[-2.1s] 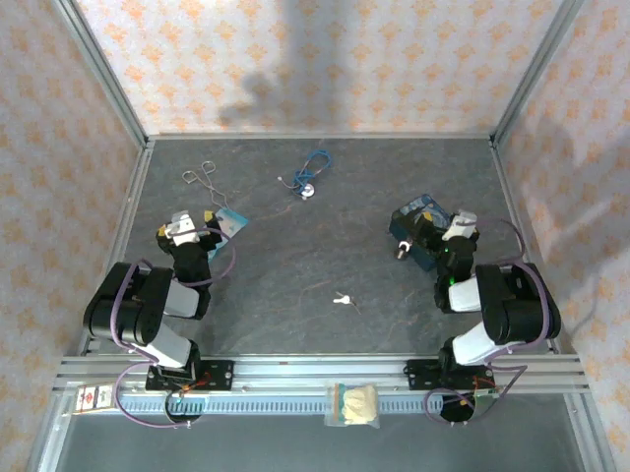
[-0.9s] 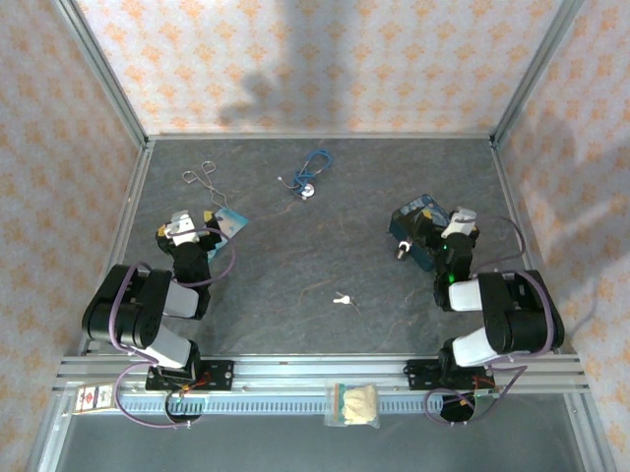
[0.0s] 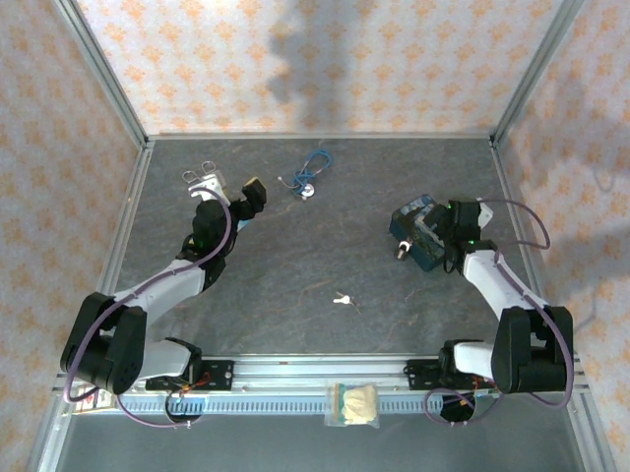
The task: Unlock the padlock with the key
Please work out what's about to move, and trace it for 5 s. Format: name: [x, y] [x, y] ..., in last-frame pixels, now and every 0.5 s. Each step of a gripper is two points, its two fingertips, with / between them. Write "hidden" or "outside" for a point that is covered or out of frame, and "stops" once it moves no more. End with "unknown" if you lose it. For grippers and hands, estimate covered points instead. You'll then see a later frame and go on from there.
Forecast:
blue Starry Night tin box: [422, 232] [421, 231] [392, 220] [365, 218] [351, 222] [340, 222] [326, 223] stops
small black padlock: [403, 250] [403, 250] [387, 246] [373, 245] [365, 249] [348, 251] [330, 253] stops
silver keys on a ring: [344, 299] [344, 299] [344, 299] [344, 299] [344, 299] [344, 299] [344, 299] [344, 299] [344, 299] [342, 292] [335, 259]
robot's left gripper: [224, 190]/[254, 180] [222, 202]/[249, 188] [222, 206]/[248, 193] [228, 213]/[252, 200] [246, 223]/[268, 211] [246, 215]/[267, 202] [232, 216]/[253, 203] [245, 225]/[265, 211] [251, 221]/[270, 208] [250, 219]/[270, 206] [267, 220]/[283, 211]
robot's right gripper: [438, 216]/[464, 239] [438, 216]/[463, 238] [403, 200]/[431, 210] [353, 186]/[379, 190] [365, 206]/[395, 210] [354, 212]/[370, 220] [347, 213]/[368, 221] [336, 273]/[354, 271] [345, 296]/[356, 292] [344, 291]/[344, 291] [336, 257]/[336, 257]

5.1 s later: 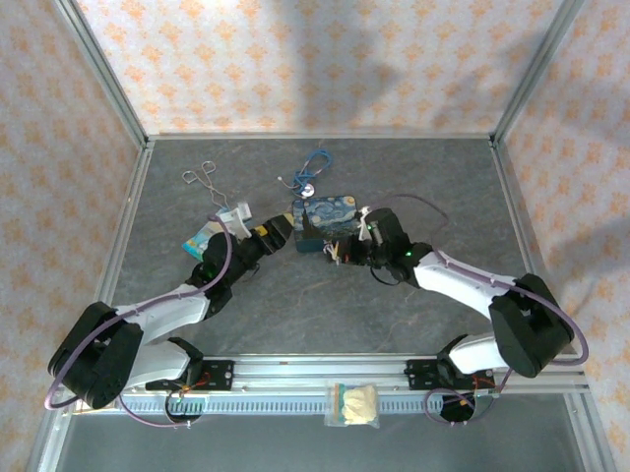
silver keys on a ring: [334, 253] [327, 235] [327, 235] [327, 234] [325, 233] [323, 229] [321, 227] [317, 225] [314, 226] [320, 226] [326, 225]
robot's left gripper: [277, 223]/[291, 216] [309, 233]/[316, 230] [321, 227]/[326, 224] [324, 223]/[329, 221] [326, 221]/[326, 221] [322, 212]/[322, 212] [319, 207]/[319, 207] [315, 204]/[315, 204] [315, 203]/[315, 203] [309, 204]/[309, 204] [297, 210]/[305, 207]
robot's right gripper: [338, 248]/[338, 248] [331, 230]/[331, 230] [330, 228]/[330, 228] [330, 229]/[330, 229] [330, 229]/[339, 230] [333, 212]/[340, 211] [320, 217]/[322, 215] [319, 222]/[321, 220] [315, 222]/[317, 221] [315, 223]/[315, 223] [323, 225]/[323, 225]

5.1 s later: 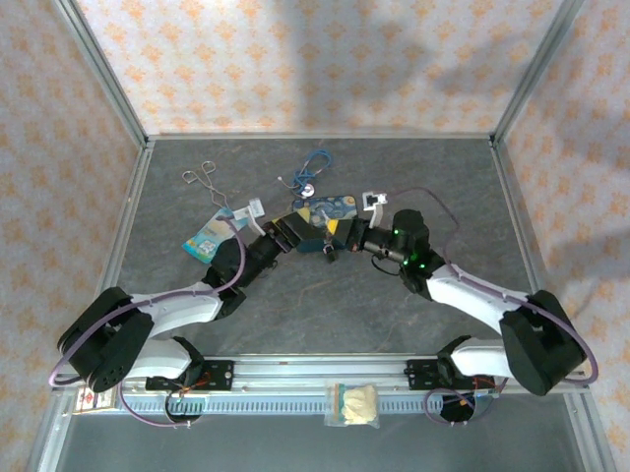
small black padlock: [330, 253] [330, 253] [330, 253] [332, 253] [332, 251] [324, 247] [325, 245] stops
silver keys on a ring: [328, 225] [355, 234] [366, 235] [366, 237] [357, 253] [344, 275] [344, 272] [344, 270] [343, 267] [342, 264] [339, 261]
robot's left gripper: [297, 213]/[307, 210] [318, 259]/[329, 258] [317, 259]/[331, 256] [326, 251]/[337, 248] [334, 250]/[334, 250] [327, 250]/[327, 250] [330, 246]/[330, 246] stops
robot's right gripper: [330, 223]/[330, 223] [366, 238]/[366, 238] [369, 238]/[369, 238] [369, 240]/[369, 240] [361, 255]/[361, 255] [347, 277]/[347, 277] [348, 267]/[348, 267] [346, 267]/[346, 267] [347, 269]/[347, 269] [345, 265]/[345, 265] [343, 261]/[343, 261]

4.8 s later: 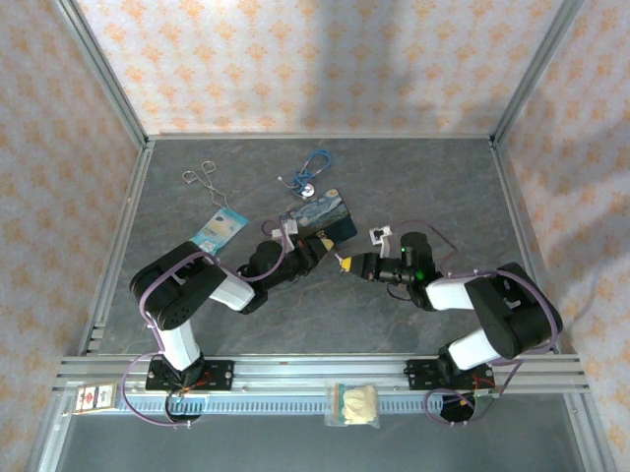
blue Starry Night tin box: [318, 220] [315, 218] [315, 218] [317, 219] [322, 222] [325, 223] [327, 222] [330, 226] stops
silver keys on a ring: [341, 263] [338, 258] [337, 256] [340, 254] [340, 256] [338, 251] [337, 250] [339, 252] [339, 254] stops
robot's right gripper: [344, 263]/[344, 263] [341, 258]/[341, 258] [339, 256]/[339, 256] [343, 252]/[343, 252] [342, 254]/[342, 254] [339, 250]/[339, 250] [339, 249]/[339, 250] [341, 250]/[344, 252] [342, 252]/[342, 252] stops

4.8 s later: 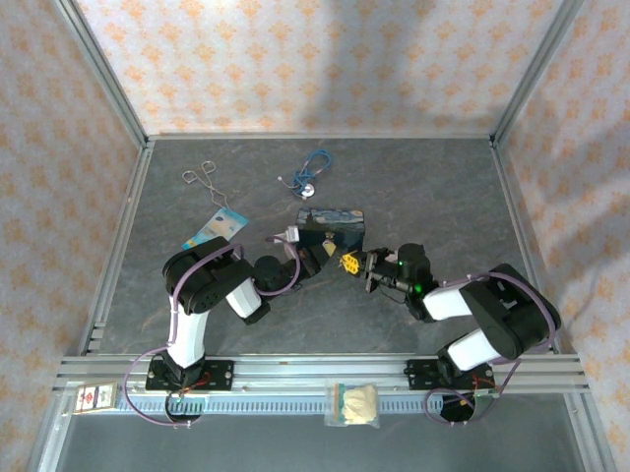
blue Starry Night tin box: [331, 229] [328, 228] [329, 230] [342, 234] [345, 237] [345, 237] [346, 237] [346, 235] [347, 234] [350, 231] [343, 230]
small black padlock: [330, 246] [325, 243] [326, 247] [331, 256] [333, 263] [334, 265] hidden hidden hidden hidden hidden
silver keys on a ring: [343, 261] [337, 256] [336, 261] [336, 272] [334, 280] [334, 281] hidden hidden hidden hidden hidden
robot's left gripper: [333, 248]/[333, 248] [328, 245]/[328, 244] [327, 249]/[327, 249] [329, 257]/[329, 257] [323, 263]/[336, 258] [290, 240]/[303, 231] [262, 233]/[279, 220] [249, 240]/[268, 224] stops
robot's right gripper: [343, 258]/[343, 258] [342, 236]/[347, 245] [352, 241]/[363, 245] [355, 243]/[366, 247] [357, 240]/[369, 244] [335, 251]/[348, 251] [308, 271]/[325, 267] [325, 270]/[339, 266] [333, 268]/[340, 265] [338, 264]/[340, 263] [329, 260]/[330, 260]

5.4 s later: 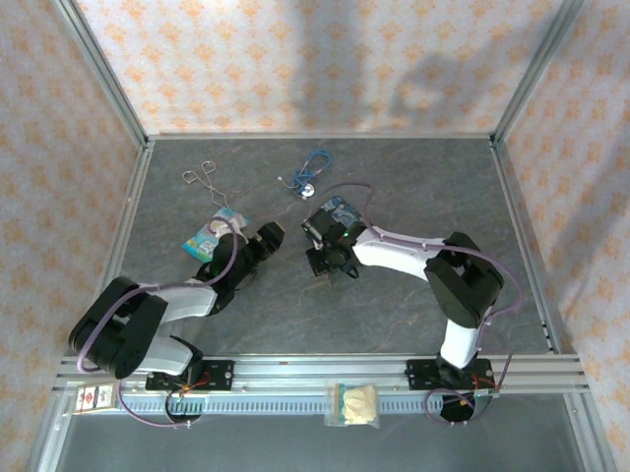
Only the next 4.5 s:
robot's left gripper: [265, 239]/[279, 226] [289, 247]/[300, 238] [284, 240]/[296, 230] [277, 237]/[291, 227] [275, 235]/[289, 225] [269, 236]/[283, 225] [267, 236]/[280, 226] [267, 236]/[280, 226] [277, 229]/[291, 219] [292, 226]/[303, 217]
robot's right gripper: [320, 261]/[321, 260] [321, 263]/[321, 262] [321, 264]/[331, 262] [329, 267]/[345, 265] [322, 265]/[338, 262] [324, 270]/[339, 264] [328, 267]/[334, 262] [333, 264]/[337, 258] [337, 262]/[340, 257] [334, 259]/[337, 254]

